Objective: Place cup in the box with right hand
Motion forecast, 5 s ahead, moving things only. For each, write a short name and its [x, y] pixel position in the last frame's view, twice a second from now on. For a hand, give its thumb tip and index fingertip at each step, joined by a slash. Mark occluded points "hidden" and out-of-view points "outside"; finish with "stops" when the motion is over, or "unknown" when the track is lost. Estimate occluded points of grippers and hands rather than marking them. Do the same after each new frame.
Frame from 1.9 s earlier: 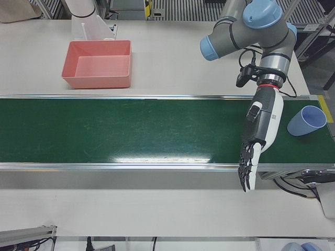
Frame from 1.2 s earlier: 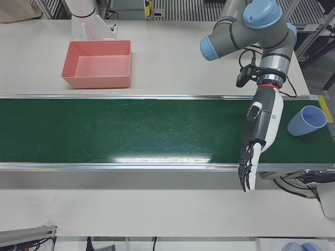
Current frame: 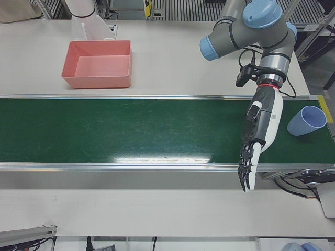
blue plastic cup: [307, 121] [300, 121] [291, 121] [280, 121] [268, 121] [256, 121] [244, 120] [233, 120] [222, 120] [211, 120] [199, 119]

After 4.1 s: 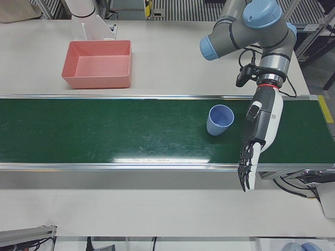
blue plastic cup: [220, 120] [208, 120] [197, 119] [185, 119] [173, 119] [161, 119] [149, 119] [137, 119] [125, 119] [113, 119] [101, 119]

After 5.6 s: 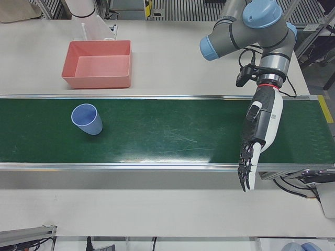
blue plastic cup: [87, 119] [75, 119] [63, 119] [51, 119] [38, 119] [27, 119] [16, 118] [6, 119] [1, 121] hidden hidden

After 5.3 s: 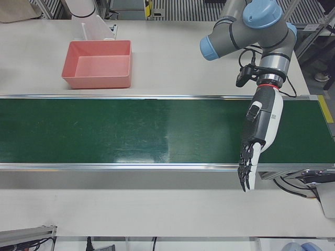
blue plastic cup: hidden hidden hidden hidden hidden hidden [51, 33] [62, 43] [76, 60] [89, 70] [100, 73]
left robot hand: outside outside outside outside outside outside [54, 25]/[71, 43] [65, 33]/[80, 55] [69, 30]/[80, 54] outside outside

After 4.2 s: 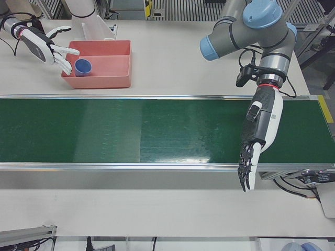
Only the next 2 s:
blue plastic cup: [83, 68] [94, 72] [105, 75] stops

